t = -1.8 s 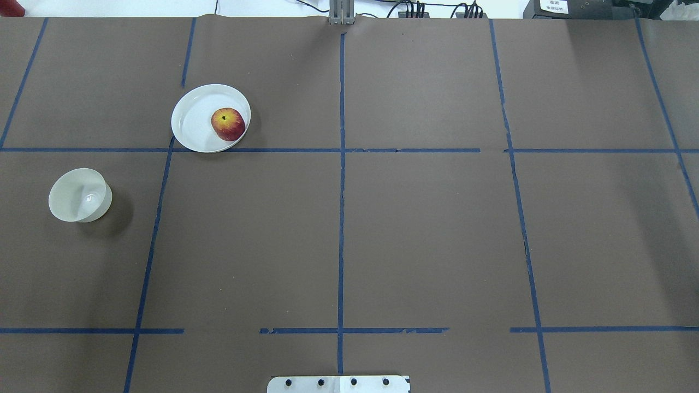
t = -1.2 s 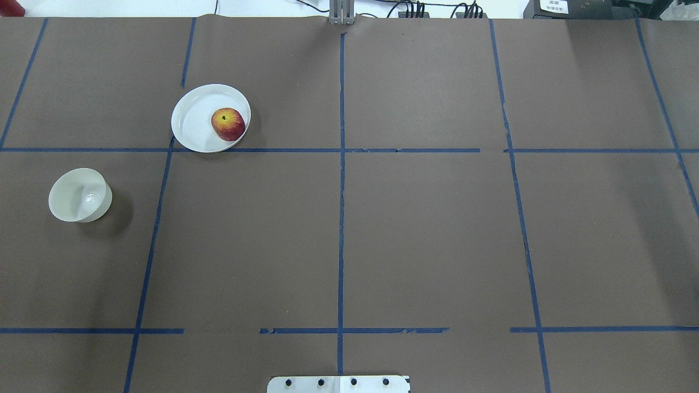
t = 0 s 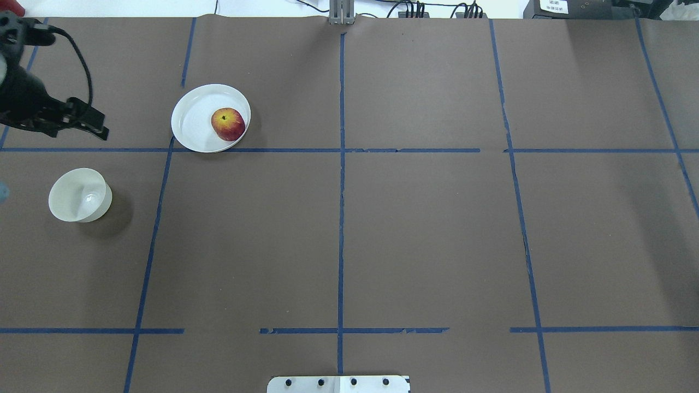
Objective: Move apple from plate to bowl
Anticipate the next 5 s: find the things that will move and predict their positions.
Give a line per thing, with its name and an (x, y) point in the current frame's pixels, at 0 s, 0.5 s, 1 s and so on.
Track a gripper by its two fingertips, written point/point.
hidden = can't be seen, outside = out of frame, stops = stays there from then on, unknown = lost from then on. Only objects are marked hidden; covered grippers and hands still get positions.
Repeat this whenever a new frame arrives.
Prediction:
red apple: (228, 123) (228, 123) (228, 123) (228, 123) (228, 123) (224, 118) (213, 106) (167, 118) (112, 151) (71, 182) (64, 191)
robot's left gripper: (61, 132)/(107, 135) (143, 127)/(186, 125) (189, 111)/(229, 109) (207, 116)/(244, 114) (210, 124)/(246, 123) (216, 128)/(244, 127) (200, 108)/(229, 106) (159, 111)/(191, 112) (86, 162)/(116, 163) (50, 187)/(82, 188) (48, 193)/(80, 193)

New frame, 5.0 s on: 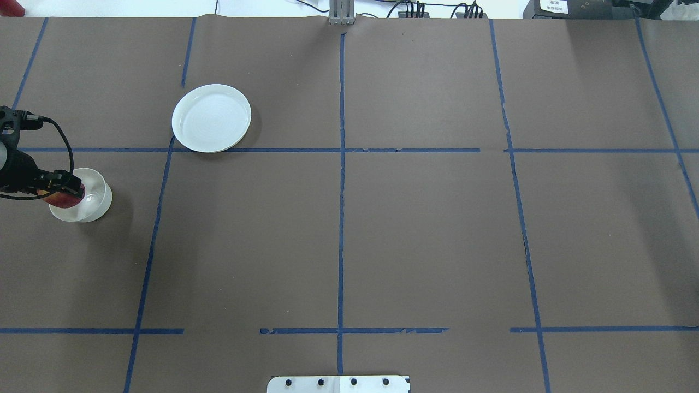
robot's left gripper: (48, 193)/(80, 193) (53, 192)/(84, 193) (56, 192)/(88, 193) (50, 191)/(90, 193) (50, 179)/(91, 182) outside/(23, 147) outside outside outside outside outside

